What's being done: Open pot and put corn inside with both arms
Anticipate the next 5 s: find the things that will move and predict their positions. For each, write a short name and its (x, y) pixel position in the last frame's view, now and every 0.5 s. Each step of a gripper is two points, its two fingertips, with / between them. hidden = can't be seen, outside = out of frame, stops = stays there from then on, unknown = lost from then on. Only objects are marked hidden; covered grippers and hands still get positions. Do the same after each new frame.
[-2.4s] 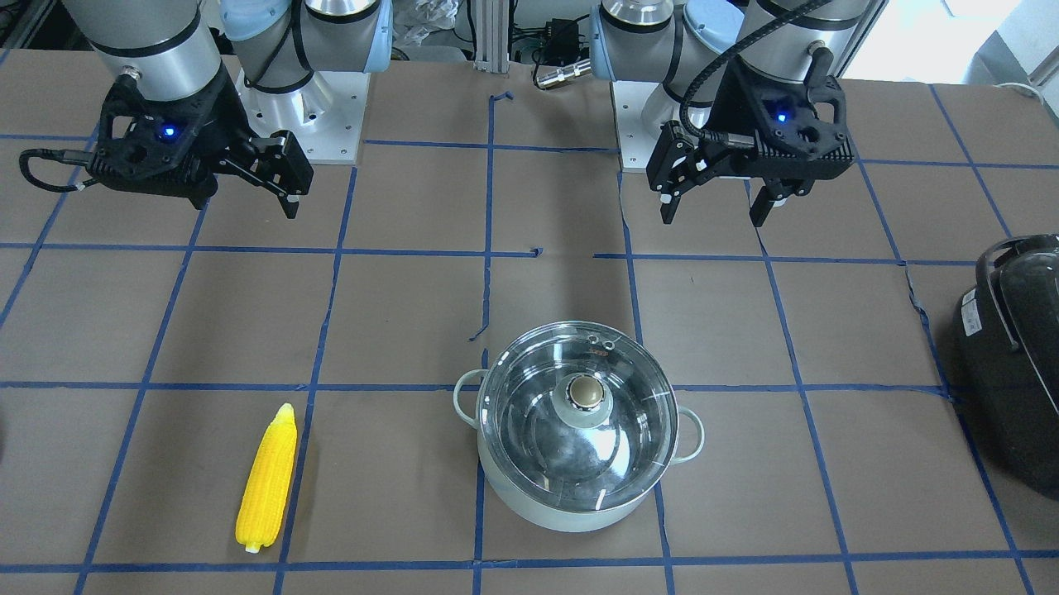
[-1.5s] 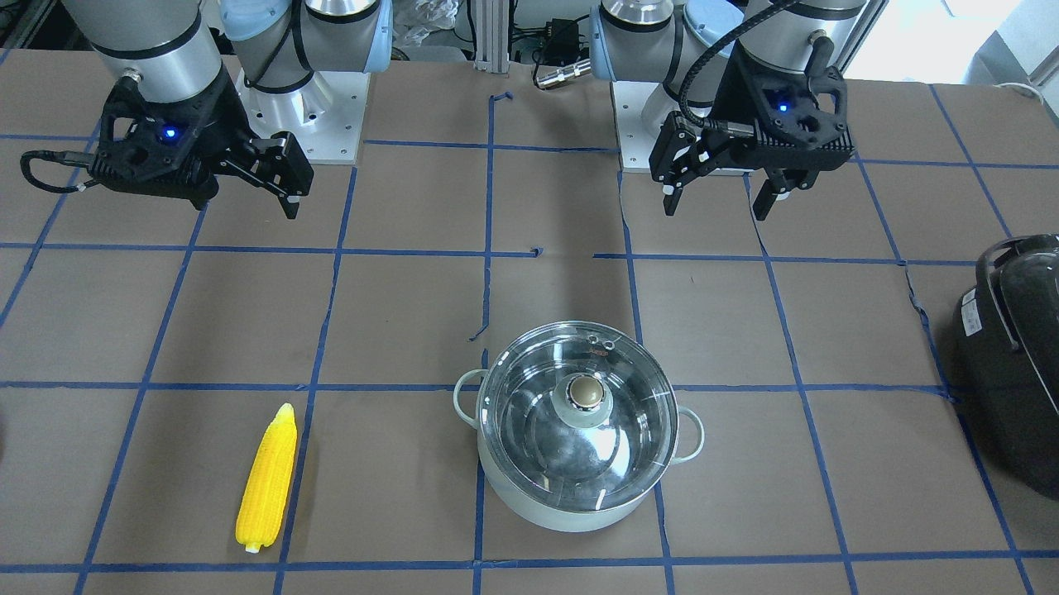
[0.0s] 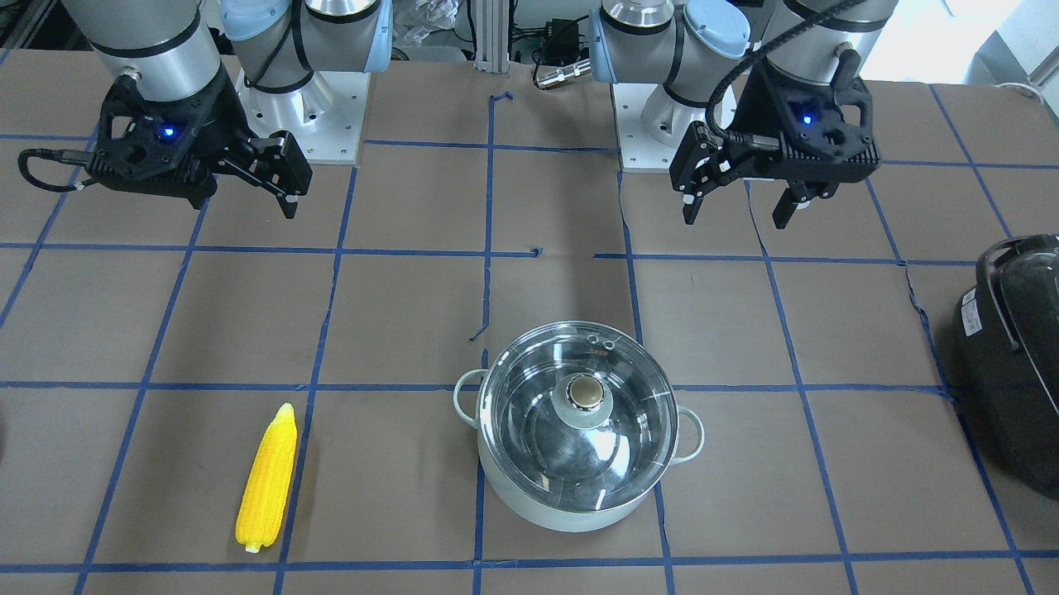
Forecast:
yellow corn cob: (268, 478) (268, 478) (268, 478) (268, 478) (268, 478) (268, 478) (260, 459) (252, 440) (273, 424) (414, 419) (511, 422)
glass pot lid: (577, 412) (577, 412) (577, 412) (577, 412) (577, 412) (577, 412) (596, 417) (614, 423) (653, 425) (776, 409) (830, 402)
robot's left gripper: (771, 224)/(689, 220) (783, 279)/(702, 276) (741, 383)/(661, 383) (667, 431)/(588, 433) (631, 417)/(556, 417) (615, 403)/(556, 402) (604, 404)/(565, 404) (608, 402)/(568, 402) (695, 415)/(652, 415) (833, 411)/(793, 411) (871, 384)/(836, 381)
robot's right gripper: (290, 214)/(207, 205) (281, 242)/(198, 232) (287, 340)/(210, 331) (297, 440)/(225, 433) (303, 494)/(236, 487) (301, 503)/(236, 496) (286, 505)/(252, 503) (270, 494)/(237, 492) (277, 440)/(247, 439) (399, 432)/(393, 432) (543, 449)/(538, 450)

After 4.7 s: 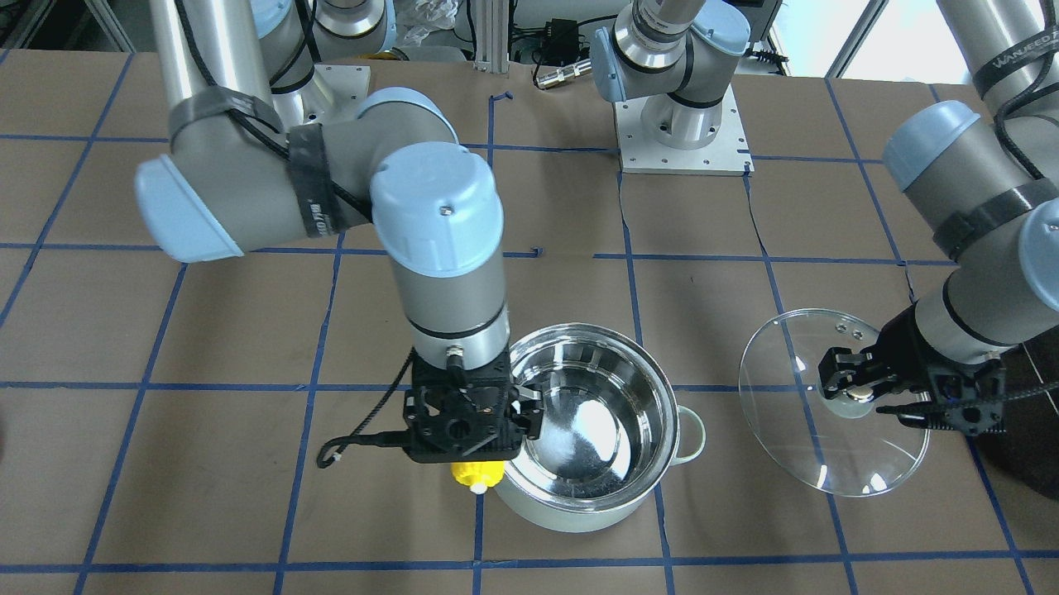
yellow corn cob: (482, 416) (538, 426) (574, 434) (568, 435) stops
glass pot lid: (834, 402) (827, 402) (818, 401) (807, 401) stops
robot's left gripper: (863, 394)/(826, 392) (869, 396)/(836, 392) (839, 396)/(807, 391) (829, 396)/(798, 392) (849, 395)/(791, 385) (846, 347)/(773, 336) (771, 229)/(690, 225) (733, 195)/(653, 191) (755, 192)/(670, 189) (783, 193)/(698, 191) (786, 191)/(702, 190)
robot's right gripper: (485, 446)/(480, 446) (564, 458)/(559, 458) (596, 461)/(558, 463) (612, 438)/(537, 441) (563, 382)/(484, 380) (439, 304)/(359, 293) (325, 282)/(239, 275) (249, 275)/(155, 271) (287, 227)/(198, 230) (296, 213)/(212, 215) (278, 211)/(191, 209)

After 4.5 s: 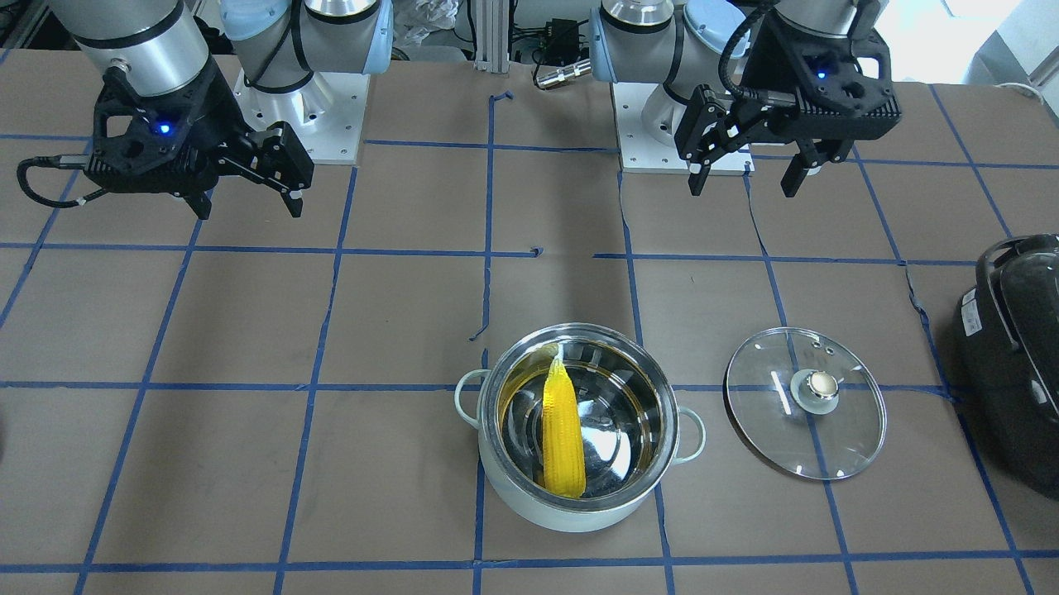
robot's right gripper: (296, 213)/(212, 215) (278, 212)/(191, 210) stops

